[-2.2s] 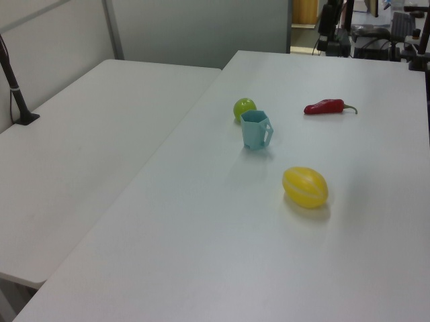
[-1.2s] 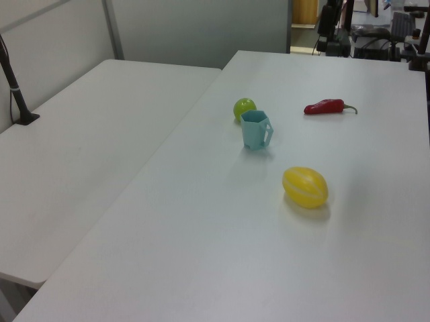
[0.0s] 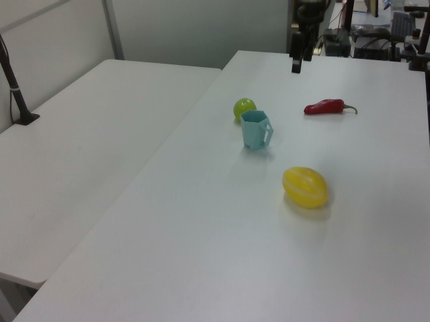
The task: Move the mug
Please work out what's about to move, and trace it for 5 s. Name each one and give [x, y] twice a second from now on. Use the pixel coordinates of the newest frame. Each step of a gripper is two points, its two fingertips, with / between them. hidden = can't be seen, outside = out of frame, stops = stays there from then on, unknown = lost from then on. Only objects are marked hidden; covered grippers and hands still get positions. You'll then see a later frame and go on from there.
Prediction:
light blue mug: [256, 129] [256, 129] [256, 129] [256, 129] [256, 129] [255, 129] [252, 129] [250, 125] [251, 108] [266, 84] [293, 78]
gripper: [306, 62]/[295, 73] [288, 86]/[272, 98] [277, 107]/[258, 118] [276, 122]/[258, 132] [274, 132]/[260, 141] [272, 137]/[260, 145] [268, 140]/[264, 143] [268, 140]/[264, 143] [266, 122]/[262, 124] [282, 94]/[278, 97] [316, 82]/[314, 85]

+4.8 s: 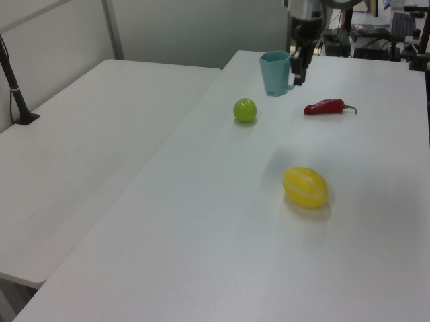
light blue mug: [277, 72] [311, 84] [335, 108] [338, 125] [339, 130] [339, 132] stops
gripper: [300, 82]/[297, 85] [337, 89]/[336, 92] [360, 109]/[361, 112] [362, 129]/[362, 132] [363, 134]/[363, 137] [362, 135]/[362, 138] [363, 136]/[364, 143] [363, 129]/[364, 143] [360, 91]/[359, 104] [355, 46]/[346, 59] [343, 41]/[334, 52]

